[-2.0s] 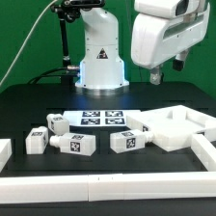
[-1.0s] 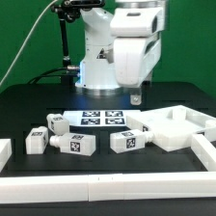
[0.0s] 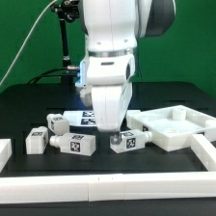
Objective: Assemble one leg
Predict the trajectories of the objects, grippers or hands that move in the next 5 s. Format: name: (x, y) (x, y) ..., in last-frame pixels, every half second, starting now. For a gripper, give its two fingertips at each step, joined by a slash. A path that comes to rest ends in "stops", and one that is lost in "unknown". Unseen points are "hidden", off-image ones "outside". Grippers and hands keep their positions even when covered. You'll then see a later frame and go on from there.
white table leg with tags: (130, 140) (131, 141) (133, 142) (115, 111) (107, 112) (96, 123) stops
gripper: (116, 142)/(121, 129) (120, 151)/(124, 136) (119, 147)/(122, 140) (96, 107)/(100, 103) (95, 112)/(99, 108) (82, 125)/(88, 120) (81, 123)/(94, 112) (112, 108)/(134, 100) (126, 114)/(150, 105) (140, 129)/(164, 122) (139, 139)/(163, 131)

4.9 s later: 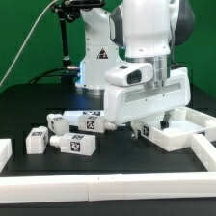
white square tabletop: (175, 127) (175, 127) (177, 102) (175, 102) (170, 113) (163, 130) (155, 147) (158, 152) (160, 154) stops
gripper: (139, 139)/(162, 131) (147, 136)/(155, 133) (142, 110)/(144, 110) (132, 108)/(134, 107) (115, 122)/(118, 121) (104, 135)/(106, 135) (107, 149)/(110, 149) (107, 155)/(110, 155) (108, 161)/(111, 161) (108, 165)/(116, 164) (87, 147)/(123, 144)

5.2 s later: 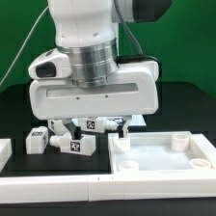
white table leg with tags: (37, 140) (37, 140) (37, 140) (37, 140) (37, 140) (37, 140) (37, 140) (37, 140) (37, 140) (37, 140) (56, 102)
gripper: (80, 139)/(117, 138) (71, 133)/(108, 132) (47, 121)/(83, 121) (38, 124)/(71, 122) (29, 126)/(63, 125) (23, 130)/(57, 130) (22, 132)/(56, 132) (16, 138)/(49, 138) (18, 138)/(51, 138) (27, 138)/(42, 138) (31, 107)/(46, 106)

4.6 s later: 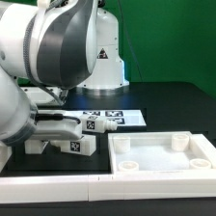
white table leg with tags: (37, 140) (60, 93) (91, 86) (132, 88) (155, 92) (175, 111) (193, 120) (199, 119) (200, 123) (202, 131) (204, 140)
gripper: (27, 138)/(41, 138) (41, 93)/(56, 91) (68, 79)/(85, 77) (123, 80)/(140, 79) (142, 80)/(160, 79) (181, 95)/(199, 94) (173, 110)/(190, 109) (189, 103)/(208, 102) (190, 107)/(209, 106) (188, 120)/(206, 120) (195, 127)/(213, 126)

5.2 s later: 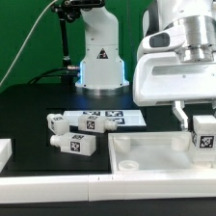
white table leg with tags: (204, 144) (204, 147) (202, 147) (202, 147) (201, 147) (199, 146) (198, 147) (201, 147) stops
gripper: (193, 129)/(212, 128) (192, 134)/(211, 133) (186, 127)/outside (186, 130)/outside (182, 133)/outside (190, 132)/(209, 133) (189, 131)/(205, 137) (199, 131)/(204, 138) (191, 130)/outside (185, 133)/outside (185, 137)/outside

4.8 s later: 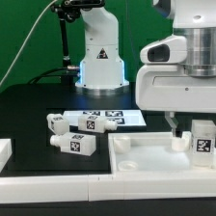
white table leg with tags: (203, 147) (199, 147) (199, 148) (202, 148) (203, 148) (203, 148) (202, 148) (202, 148) (204, 147) (202, 148) (202, 148)
gripper: (182, 137)/outside (194, 137)/(212, 140) (199, 137)/(210, 144) (204, 136)/(211, 146) (191, 135)/outside (182, 139)/outside (186, 140)/outside (196, 138)/(213, 142) (204, 138)/(211, 146) (201, 138)/(214, 146) (193, 137)/outside

